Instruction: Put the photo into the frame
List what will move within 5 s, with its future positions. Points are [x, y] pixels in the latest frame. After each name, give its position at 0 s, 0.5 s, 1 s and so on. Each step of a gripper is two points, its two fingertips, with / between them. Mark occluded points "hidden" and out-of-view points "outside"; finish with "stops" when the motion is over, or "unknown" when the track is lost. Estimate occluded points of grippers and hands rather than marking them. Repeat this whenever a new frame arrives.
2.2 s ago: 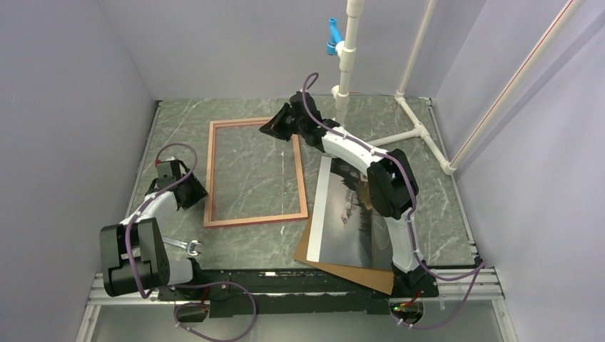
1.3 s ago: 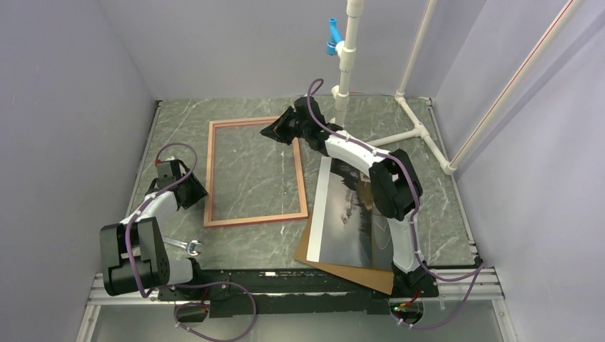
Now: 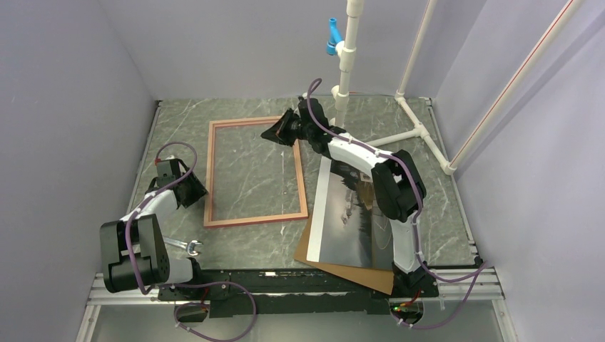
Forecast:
robot's right gripper: [262, 135]/[262, 135] [262, 135]/[262, 135] [263, 136]/[263, 136] [267, 139]/[267, 139] [269, 141]/[269, 141] [269, 142]/[269, 142] [267, 140]/[267, 140] [264, 139]/[264, 139] [264, 139]/[264, 139] [271, 145]/[271, 145] [270, 156]/[274, 158]

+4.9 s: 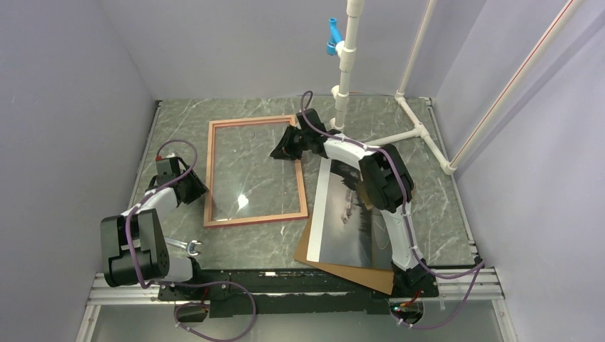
robot's left gripper: [200, 195]/[207, 190] [200, 195]/[207, 189] [200, 194]/[207, 189] [201, 194]/[207, 189] [199, 199]/[208, 193] [188, 194]/[208, 181] [216, 200]/[238, 194] [238, 227]/[257, 224] [253, 225]/[277, 227] [244, 229]/[270, 232] [287, 206]/[312, 209]
robot's right gripper: [270, 156]/[273, 157] [261, 152]/[278, 162] [264, 154]/[285, 162] [272, 158]/[294, 164] [274, 158]/[297, 163] [279, 156]/[303, 160] [291, 182]/[317, 184] [326, 206]/[353, 210] [343, 209]/[368, 218] [348, 211]/[374, 220] [364, 204]/[388, 217]

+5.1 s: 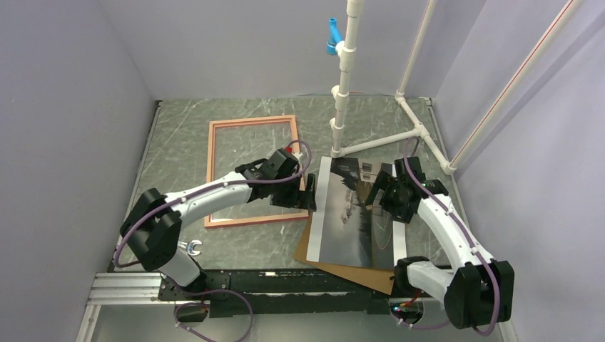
robot's left gripper: [291, 206]/[315, 209] [306, 228]/[326, 230] [309, 230]/[328, 231] [316, 230]/[332, 229] [320, 228]/[332, 226] [317, 229]/[329, 226] [316, 234]/[328, 230] [321, 234]/[331, 230] [325, 233]/[325, 233] [313, 221]/[313, 221] [304, 236]/[318, 233]
robot's right gripper: [366, 203]/[391, 217] [374, 206]/[399, 221] [388, 204]/[410, 223] [379, 212]/[400, 231] [371, 212]/[390, 231] [363, 209]/[379, 228] [360, 208]/[375, 226] [358, 207]/[373, 226] [358, 207]/[373, 225] [352, 211]/[369, 228] [337, 215]/[355, 231]

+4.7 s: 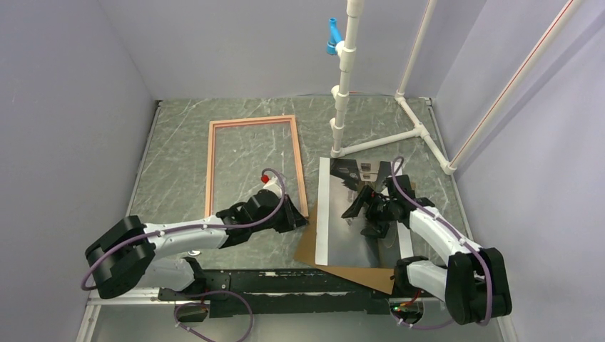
landscape photo with white back: [362, 212] [362, 212] [361, 212] [361, 212] [362, 212] [345, 212] [316, 212] [308, 213] [307, 213] [304, 209] [296, 205]
robot's left gripper: [307, 222]/[308, 222] [312, 249]/[324, 248] [319, 266]/[330, 264] [319, 261]/[324, 259] [323, 257]/[325, 257] [309, 246]/[309, 246] [265, 250]/[265, 250] [240, 245]/[267, 242] [248, 236]/[270, 231] [265, 228]/[274, 226] [260, 218]/[260, 218]
robot's right gripper: [344, 215]/[362, 231] [336, 215]/[354, 231] [336, 215]/[354, 231] [336, 214]/[353, 230] [335, 214]/[353, 230] [340, 211]/[359, 224] [341, 209]/[362, 220] [340, 214]/[362, 224] [334, 207]/[354, 217] [327, 207]/[344, 216] [321, 209]/[340, 218]

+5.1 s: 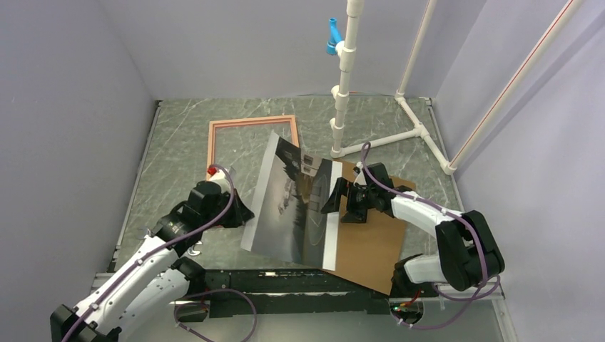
landscape photo with white back: [294, 203] [238, 170] [224, 169] [262, 204] [271, 210] [271, 210] [270, 207] [267, 198] [260, 184] [254, 170] [250, 161]
robot's left gripper: [253, 214]/[253, 214] [196, 162]/[196, 162] [246, 189]/[246, 189] [292, 212]/[317, 225] [258, 210]/[281, 210] [236, 221]/[257, 216] [235, 220]/[256, 215] [226, 203]/[249, 199] [224, 194]/[246, 189] stops
robot's right gripper: [322, 210]/[341, 219] [324, 204]/[343, 212] [324, 198]/[342, 207] [327, 203]/[343, 213] [321, 213]/[337, 225] [306, 213]/[314, 222] [307, 219]/[307, 219] [306, 195]/[306, 196] [300, 178]/[300, 178] [285, 166]/[285, 166] [276, 155]/[276, 155]

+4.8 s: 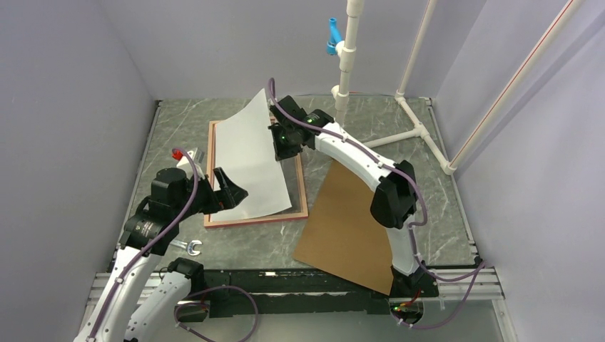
robot's left gripper: [224, 197]/[246, 192] [222, 197]/[245, 192] [223, 198]/[246, 193] [223, 199]/[246, 194] [224, 199]/[247, 194] [224, 199]/[247, 195] [222, 200]/[246, 195] [225, 200]/[248, 196] [248, 210]/[268, 206] [281, 221]/[303, 222] [299, 225]/[322, 231]
robot's right gripper: [278, 158]/[278, 158] [280, 150]/[280, 150] [277, 157]/[277, 157] [279, 153]/[279, 153] [284, 157]/[284, 157] [283, 158]/[283, 158] [275, 157]/[296, 157] [281, 164]/[307, 160] [317, 199]/[344, 198] [355, 199]/[378, 210] [388, 196]/[407, 217]

